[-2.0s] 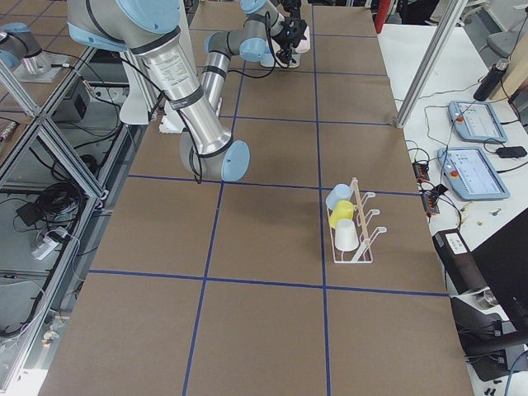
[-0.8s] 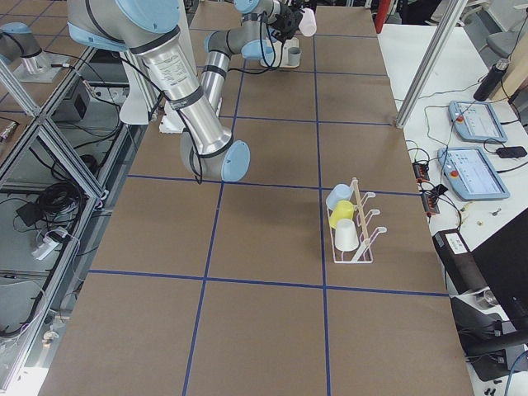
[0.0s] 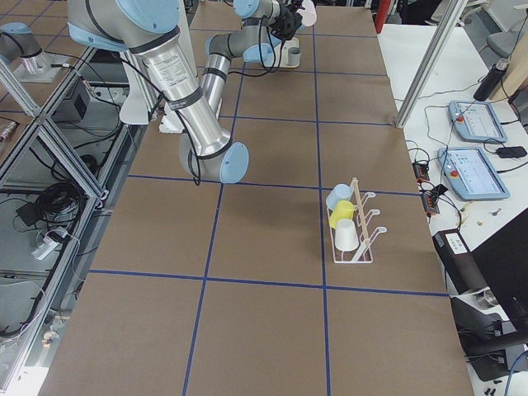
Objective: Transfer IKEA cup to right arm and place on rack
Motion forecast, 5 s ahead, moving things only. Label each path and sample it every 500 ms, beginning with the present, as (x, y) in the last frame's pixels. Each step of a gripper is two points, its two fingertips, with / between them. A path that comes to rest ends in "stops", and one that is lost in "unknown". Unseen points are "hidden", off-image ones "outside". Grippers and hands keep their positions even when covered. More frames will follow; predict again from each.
pink cup: (306, 14) (304, 14) (303, 14) (301, 15) (299, 16) (298, 17) (298, 17) (298, 18) (299, 18) (308, 34) (320, 53)
robot's left gripper: (303, 22)/(303, 21) (299, 22)/(300, 21) (298, 23)/(298, 22) (294, 25)/(294, 24) (291, 24)/(291, 24) (290, 24)/(291, 24) (290, 24)/(290, 23) (290, 25)/(290, 23) (288, 32)/(293, 16) stops
robot's right gripper: (303, 9)/(291, 32) (303, 9)/(291, 31) (303, 9)/(291, 31) (303, 9)/(291, 31) (304, 9)/(291, 31) (304, 8)/(291, 30) (304, 9)/(292, 28) (303, 9)/(293, 25) (304, 10)/(294, 25) (311, 18)/(302, 33) (327, 45)/(321, 62)

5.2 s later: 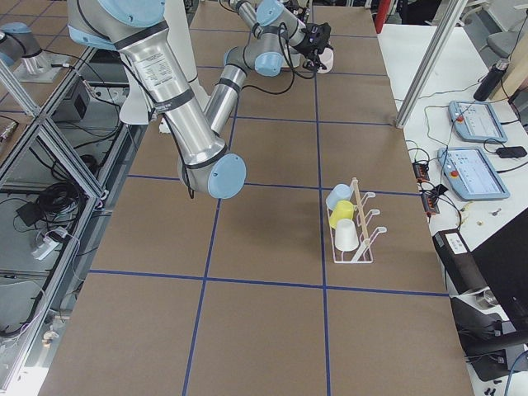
pink cup: (324, 60) (348, 94) (368, 123) (376, 144) (374, 161) (374, 173) (376, 180) (378, 187) (376, 189) stops
robot's right gripper: (335, 57)/(330, 74) (358, 84)/(355, 99) (377, 113)/(378, 128) (384, 133)/(386, 147) (383, 151)/(385, 165) (382, 163)/(384, 177) (386, 172)/(389, 186) (384, 177)/(387, 192) (383, 179)/(386, 194) (381, 180)/(384, 194) (379, 181)/(381, 196)

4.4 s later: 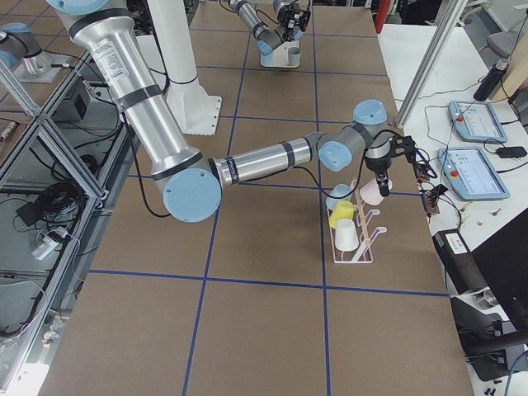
pink cup: (375, 191) (374, 191) (372, 192) (371, 193) (370, 194) (369, 199) stops
robot's left gripper: (292, 38)/(296, 22) (292, 38)/(296, 22) (292, 38)/(296, 22) (292, 38)/(296, 22) (292, 38)/(296, 22) (291, 38)/(296, 22) (292, 38)/(297, 22) (303, 45)/(306, 31) (321, 39)/(321, 31) (326, 28)/(324, 26) (330, 25)/(329, 28)
robot's right gripper: (382, 180)/(385, 195) (379, 181)/(382, 195) (377, 182)/(380, 196) (375, 183)/(378, 197) (374, 185)/(377, 199) (371, 184)/(376, 204) (370, 153)/(372, 174) (348, 100)/(344, 120) (335, 88)/(330, 107) (331, 89)/(327, 108) (329, 90)/(325, 108)

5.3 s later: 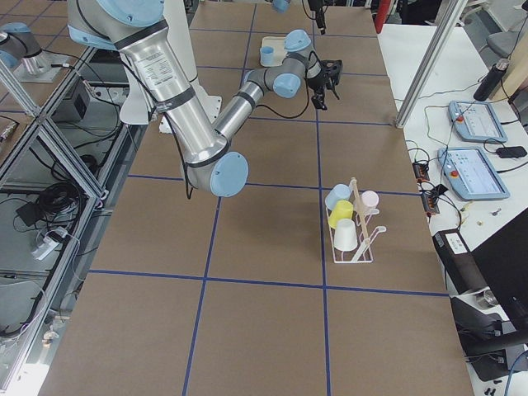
robot's left gripper: (323, 30)/(322, 35) (308, 44)/(307, 49) (301, 42)/(300, 48) (297, 42)/(297, 49) (294, 45)/(293, 52) (291, 52)/(291, 54) (293, 44)/(293, 45) (299, 40)/(299, 40) (305, 54)/(305, 54) (311, 53)/(311, 53) (308, 50)/(308, 49)
robot's right gripper: (329, 90)/(324, 109) (329, 90)/(324, 109) (328, 91)/(324, 109) (328, 91)/(324, 109) (328, 90)/(324, 109) (328, 90)/(324, 109) (328, 90)/(324, 108) (328, 89)/(324, 108) (327, 84)/(323, 103) (325, 72)/(318, 92) (322, 51)/(312, 73)

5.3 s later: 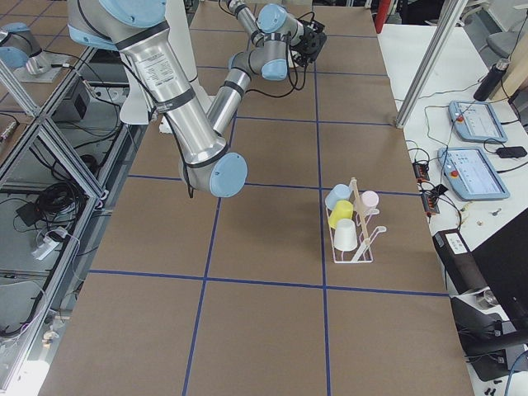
robot's left gripper: (308, 46)/(308, 46) (307, 43)/(307, 42) (304, 44)/(305, 44) (301, 44)/(302, 44) (301, 43)/(301, 42) (301, 43)/(301, 42) (301, 44)/(301, 43) (301, 45)/(302, 44) (301, 45)/(302, 44) (298, 51)/(304, 38) (297, 54)/(305, 35)
robot's right gripper: (323, 39)/(311, 61) (323, 36)/(311, 58) (323, 33)/(310, 55) (322, 31)/(309, 53) (321, 31)/(308, 53) (321, 30)/(307, 51) (320, 31)/(307, 52) (320, 31)/(306, 52) (319, 34)/(308, 50) (319, 34)/(309, 48) (327, 35)/(316, 50)

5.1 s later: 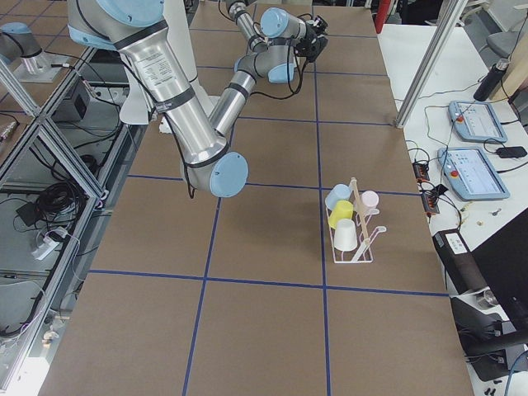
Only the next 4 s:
grey cup: (318, 43) (348, 72) (370, 105) (377, 149) (383, 193) (383, 204) (381, 206) stops
robot's right gripper: (329, 37)/(319, 51) (358, 67)/(349, 82) (389, 111)/(385, 126) (406, 158)/(407, 171) (399, 189)/(400, 202) (394, 196)/(395, 209) (392, 197)/(393, 210) (389, 199)/(391, 211) (389, 201)/(391, 213)

